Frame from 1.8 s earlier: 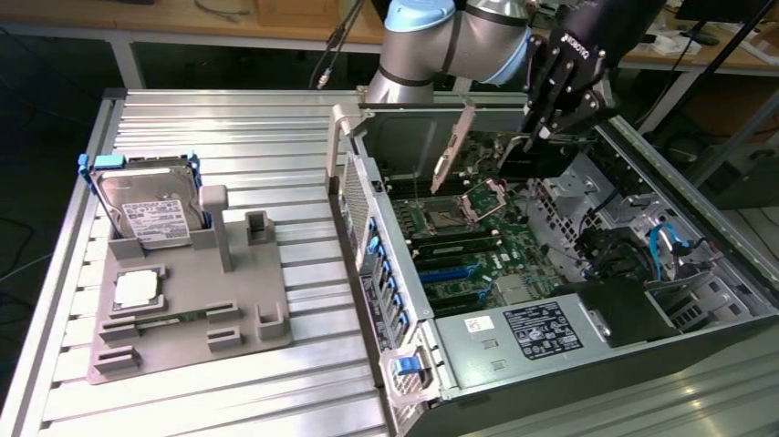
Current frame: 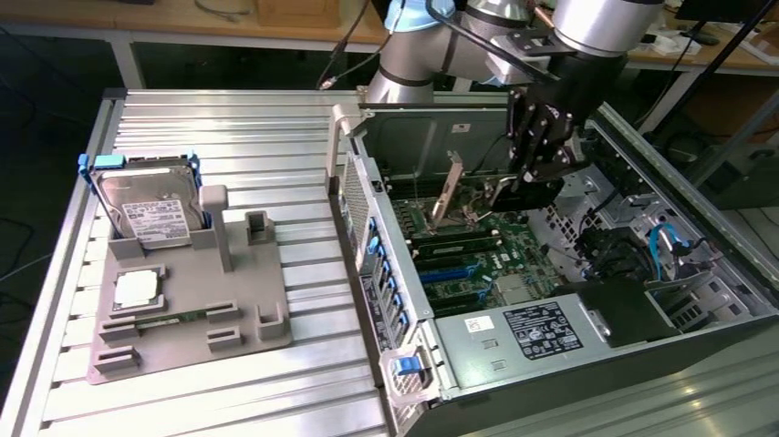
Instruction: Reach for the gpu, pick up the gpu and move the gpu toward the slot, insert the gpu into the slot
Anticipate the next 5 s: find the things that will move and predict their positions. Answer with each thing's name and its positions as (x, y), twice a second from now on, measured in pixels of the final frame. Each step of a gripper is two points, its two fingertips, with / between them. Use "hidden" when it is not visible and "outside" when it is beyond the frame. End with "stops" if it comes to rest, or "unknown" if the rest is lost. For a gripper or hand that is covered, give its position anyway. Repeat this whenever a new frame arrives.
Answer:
graphics card: (499, 192) (496, 197) (493, 202) (490, 208) (488, 212) (485, 216) (483, 220) (481, 223) stops
gripper: (514, 174)/(520, 185) (508, 179)/(514, 189) (504, 183)/(510, 193) (502, 188)/(508, 198) (500, 192)/(506, 202) (498, 197)/(504, 207) (496, 202)/(501, 212) (493, 206)/(499, 216) stops

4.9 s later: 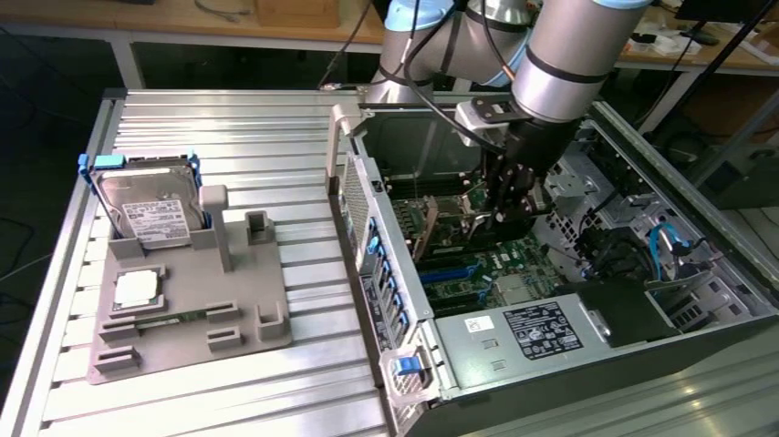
graphics card: (478, 227) (478, 228) (478, 229) (479, 230) (480, 232) (480, 236) (480, 238) (479, 239) (477, 240) (475, 240) (470, 242)
gripper: (491, 210)/(496, 220) (491, 210)/(496, 220) (491, 210)/(496, 220) (492, 212)/(497, 222) (493, 215)/(499, 225) (495, 218)/(500, 228) (495, 220)/(500, 230) (493, 221)/(498, 232) (489, 222)/(494, 233) (485, 223)/(490, 234) (481, 224)/(486, 234)

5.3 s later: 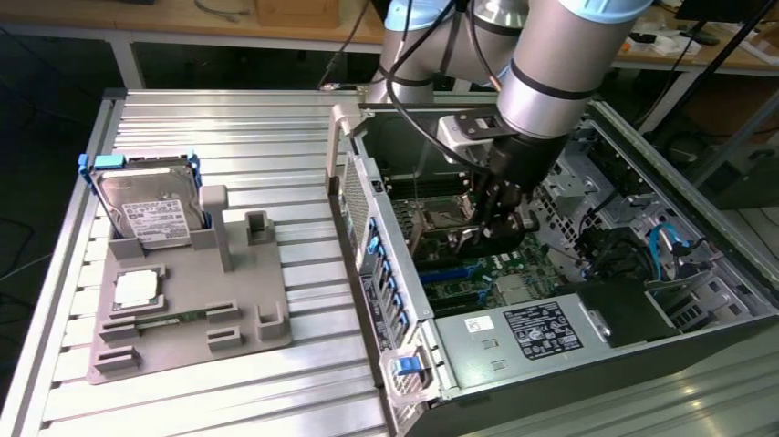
graphics card: (467, 243) (462, 244) (459, 245) (457, 245) (456, 246) (455, 247) (455, 249) (454, 251) stops
gripper: (478, 224)/(484, 235) (474, 225)/(479, 236) (470, 226)/(474, 237) (468, 228)/(473, 238) (467, 229)/(472, 240) (465, 230)/(470, 241) (464, 232)/(469, 242) (464, 234)/(468, 245) stops

